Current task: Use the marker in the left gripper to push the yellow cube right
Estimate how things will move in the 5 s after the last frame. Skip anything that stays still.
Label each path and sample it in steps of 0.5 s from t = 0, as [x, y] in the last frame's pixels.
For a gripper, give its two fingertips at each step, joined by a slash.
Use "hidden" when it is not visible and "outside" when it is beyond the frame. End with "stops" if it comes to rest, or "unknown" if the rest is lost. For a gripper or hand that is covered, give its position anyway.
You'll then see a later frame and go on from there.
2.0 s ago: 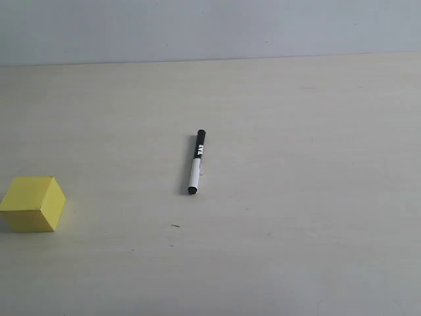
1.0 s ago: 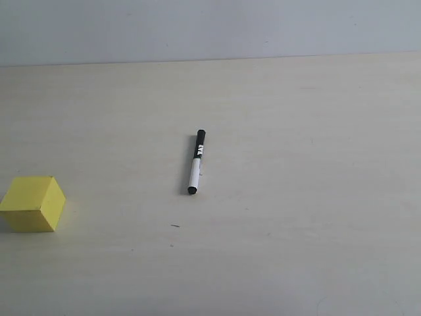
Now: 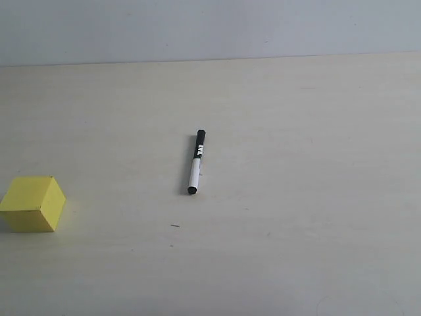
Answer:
robot's left gripper: outside outside outside outside [45, 126]/[45, 126] [107, 107]/[107, 107] [180, 133]/[180, 133] [179, 150]/[207, 159] [182, 161]/[212, 171] [177, 165]/[206, 174] [184, 173]/[197, 178]

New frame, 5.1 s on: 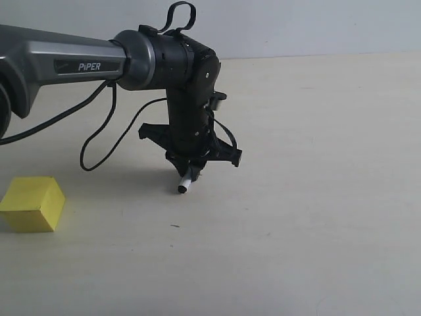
black and white marker: [195, 163] [188, 155] [166, 117] hidden hidden hidden hidden [1, 187] [0, 201] [1, 201] [2, 210]
yellow cube: [33, 203] [33, 203] [33, 203] [33, 203] [33, 203] [33, 203] [33, 203] [33, 203] [33, 203] [38, 204] [59, 205]
robot's left gripper: [185, 173]/[196, 177] [177, 169]/[188, 173] [137, 115]/[149, 122] outside outside outside outside outside outside outside outside

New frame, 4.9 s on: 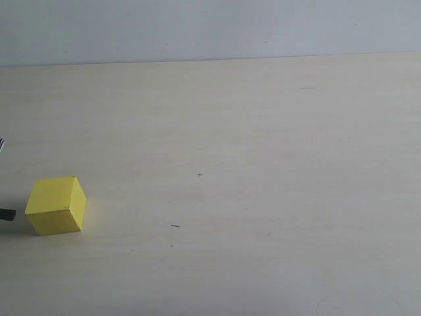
black and white marker: [1, 214] [5, 192] [2, 200] [25, 210] [55, 212] [87, 210] [94, 207] [109, 201] [105, 205] [141, 212] [128, 218]
yellow cube: [57, 205] [68, 204] [100, 206] [133, 203] [155, 203] [168, 207] [171, 207] [187, 205] [193, 206] [209, 206] [210, 206]
robot's left gripper: outside outside outside [38, 203]/[33, 216] [16, 200]/[10, 213] [73, 203]/[67, 216] [50, 201]/[45, 214] [88, 199]/[85, 212] [69, 199]/[67, 212] [123, 210]/[120, 223] [107, 217]/[104, 230]

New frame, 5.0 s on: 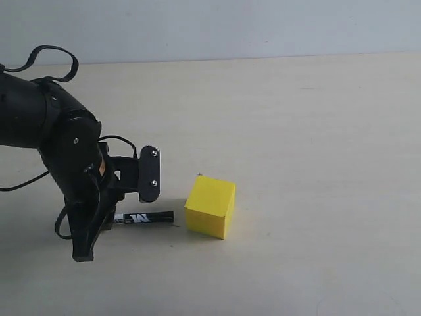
black and white marker: [128, 218] [135, 223] [141, 228] [84, 185] [87, 200] [170, 215] [167, 214] [184, 213] [217, 207] [227, 206] [230, 211]
yellow cube: [210, 206] [213, 207] [216, 207] [216, 207] [216, 207] [245, 207] [251, 206] [275, 202] [286, 201] [300, 201] [318, 203]
robot's left gripper: [107, 217]/[104, 230] [122, 225]/[119, 239] [121, 226]/[117, 240] [57, 183]/[55, 197] [61, 200]/[58, 214] [134, 215]/[133, 229] [163, 211]/[163, 225] [147, 211]/[147, 225] [207, 209]/[207, 223] [176, 201]/[176, 214] [229, 208]/[229, 222]

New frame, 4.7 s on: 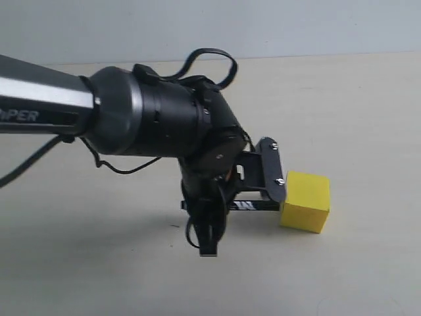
black and white marker: [232, 205] [229, 214] [249, 213] [275, 210] [280, 196] [253, 172] [223, 169] [206, 174] [207, 188] [204, 193] [204, 193]
yellow cube: [305, 201] [327, 205] [341, 204] [354, 202] [363, 201] [366, 199] stops
robot's left gripper: [211, 203]/[211, 217] [208, 209]/[208, 223] [244, 200]/[246, 214] [218, 205]/[220, 218] [271, 202]/[274, 216] [227, 164]/[236, 174] [195, 160]/[209, 162] [202, 180]/[216, 179] [198, 208]/[211, 207] [199, 213]/[212, 212] [188, 213]/[225, 211]

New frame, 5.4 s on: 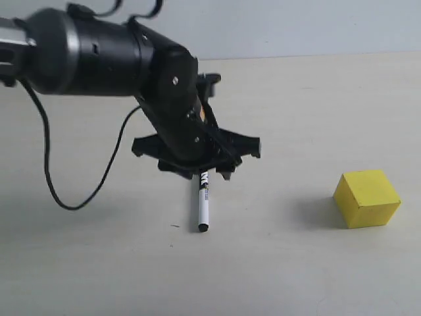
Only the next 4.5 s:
robot's left gripper: [191, 178]/[230, 180] [183, 99]/[184, 100] [28, 150]/[28, 150] outside outside outside outside outside outside outside

